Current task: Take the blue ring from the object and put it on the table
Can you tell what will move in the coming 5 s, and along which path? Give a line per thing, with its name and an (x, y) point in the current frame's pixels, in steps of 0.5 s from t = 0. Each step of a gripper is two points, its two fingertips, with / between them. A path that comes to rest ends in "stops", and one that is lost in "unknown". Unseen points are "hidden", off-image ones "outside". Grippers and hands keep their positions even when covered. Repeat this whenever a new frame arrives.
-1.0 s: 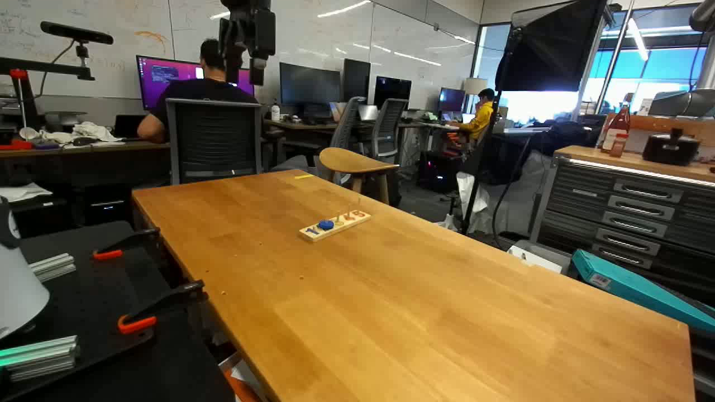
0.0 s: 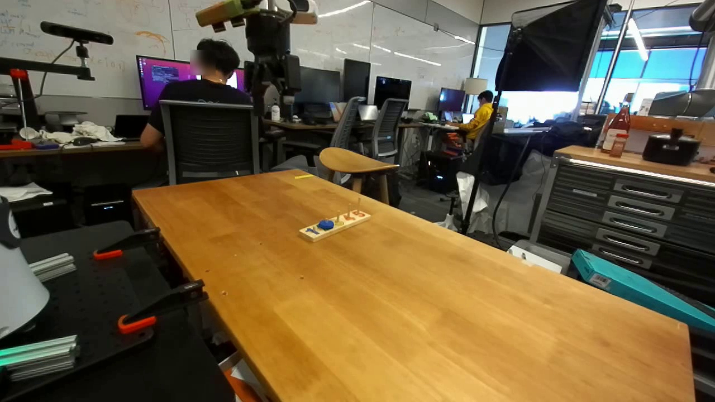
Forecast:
blue ring: (325, 224) (325, 224) (325, 224) (325, 224) (326, 225) (329, 225) (332, 213) (346, 194) (357, 229) (363, 246) (362, 249)
gripper: (286, 118)/(261, 117) (319, 161)/(295, 157) (329, 200)/(307, 192) (337, 217)/(316, 208) (335, 231)/(318, 223) (334, 229)/(324, 224) (336, 218)/(326, 213) (357, 192)/(347, 189) (373, 219)/(363, 215) (371, 226)/(353, 217) (359, 149)/(336, 145)

